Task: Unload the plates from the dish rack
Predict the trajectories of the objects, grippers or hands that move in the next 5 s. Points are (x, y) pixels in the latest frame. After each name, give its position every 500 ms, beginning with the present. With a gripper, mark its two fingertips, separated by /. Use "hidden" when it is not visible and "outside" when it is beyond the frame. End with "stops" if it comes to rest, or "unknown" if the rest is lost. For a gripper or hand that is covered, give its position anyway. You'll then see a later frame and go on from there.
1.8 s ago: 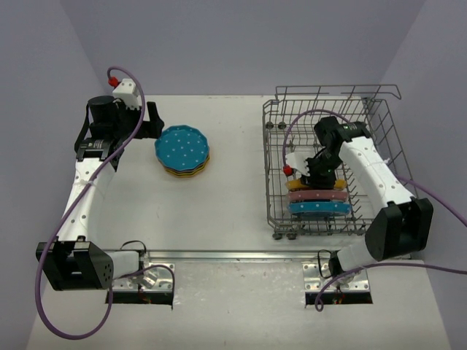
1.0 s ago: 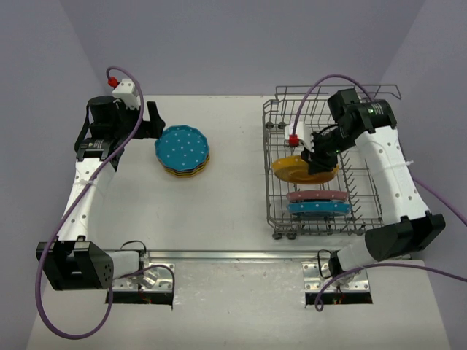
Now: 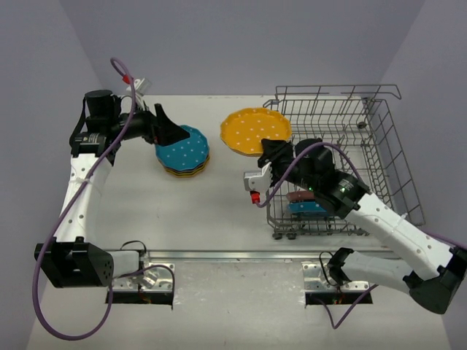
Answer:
yellow dotted plate: (255, 131) (235, 140) (215, 149) (192, 147) (181, 142) stops
robot's left gripper: (176, 128)/(189, 134) (185, 140)/(192, 144) (196, 153)/(196, 153) (171, 141)/(173, 140) (164, 143)/(166, 142) (149, 139)/(162, 136) (153, 115)/(176, 124) (159, 122)/(181, 133) (162, 124)/(184, 135) stops
robot's right gripper: (261, 147)/(261, 142) (229, 168)/(227, 166) (223, 169)/(221, 167) (249, 150)/(247, 134) (288, 140)/(298, 115) (298, 162)/(303, 133) (315, 161)/(317, 142) (314, 194)/(313, 178) (315, 200)/(314, 186) (316, 203)/(315, 195) (313, 195)/(312, 190)

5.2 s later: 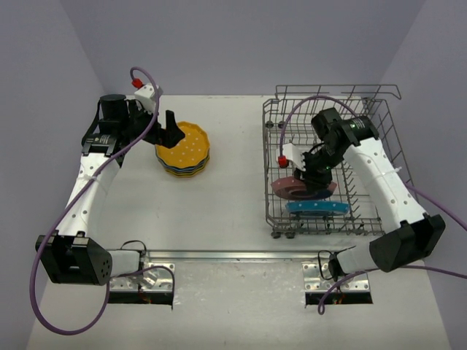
pink dotted plate: (304, 189) (303, 147) (302, 138) (239, 130) (208, 150) (208, 157) (187, 146) (177, 141) stops
robot's left gripper: (163, 125)/(184, 135) (164, 126)/(185, 134) (176, 122)/(193, 129) (183, 122)/(196, 129) (194, 134)/(198, 137) (193, 146)/(194, 146) (162, 134)/(164, 133) (161, 139)/(163, 138) (154, 138)/(165, 135) (155, 124)/(173, 124) (135, 120)/(141, 119)
robot's right gripper: (308, 190)/(308, 185) (311, 153)/(311, 147) (307, 153)/(308, 147) (253, 145)/(253, 142) (225, 164)/(223, 162) (228, 167)/(221, 160) (245, 145)/(241, 126) (280, 143)/(286, 116) (294, 151)/(303, 123) (299, 156)/(308, 127) (302, 157)/(312, 128)

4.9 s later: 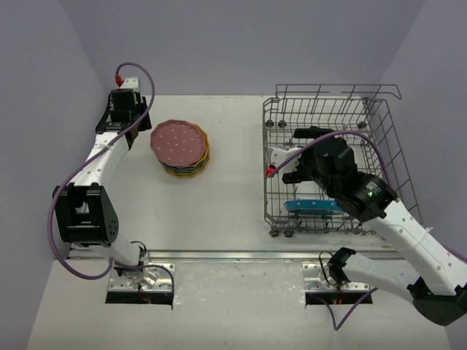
blue dotted plate: (315, 207) (315, 207) (315, 207) (315, 207) (315, 207) (315, 207) (315, 207) (314, 206) (309, 198) (306, 177) (306, 147)
robot's left gripper: (139, 121)/(146, 121) (133, 132)/(139, 132) (143, 141)/(150, 141) (136, 139)/(153, 140) (142, 104)/(168, 110) (153, 122)/(177, 129) (155, 122)/(178, 128) (155, 122)/(178, 128) (156, 124)/(179, 130) (158, 125)/(180, 130) (171, 126)/(189, 130)
robot's right gripper: (302, 157)/(311, 128) (303, 157)/(312, 128) (304, 157)/(313, 128) (307, 162)/(315, 132) (306, 192)/(308, 167) (313, 218)/(312, 196) (316, 210)/(316, 197) (313, 214)/(313, 209) (309, 204)/(309, 198) (305, 177)/(306, 171) (307, 163)/(309, 157)

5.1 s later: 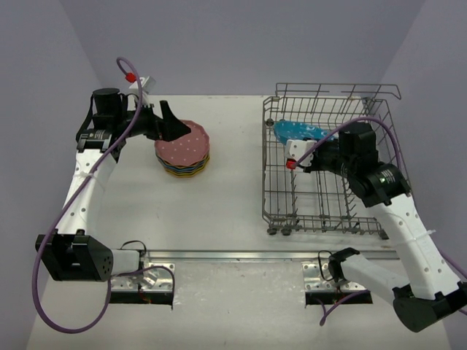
blue dotted plate: (306, 136) (272, 124) (243, 143) (235, 148) (237, 160) (233, 164) (226, 167) (220, 170) (209, 161) (188, 141) (181, 137)
robot's left gripper: (173, 125)/(190, 130) (177, 123)/(192, 128) (194, 139)/(202, 144) (206, 149)/(213, 154) (183, 132)/(189, 134) (206, 149)/(211, 153) (205, 151)/(210, 156) (210, 157)/(210, 157) (186, 136)/(187, 136) (170, 132)/(173, 131) (167, 130)/(169, 129)
robot's right gripper: (304, 149)/(306, 143) (267, 147)/(267, 143) (249, 158)/(248, 156) (237, 164)/(236, 163) (245, 175)/(243, 173) (239, 178)/(237, 177) (234, 179)/(232, 178) (229, 181)/(227, 180) (242, 163)/(235, 153) (274, 142)/(281, 119) (287, 149)/(300, 122)

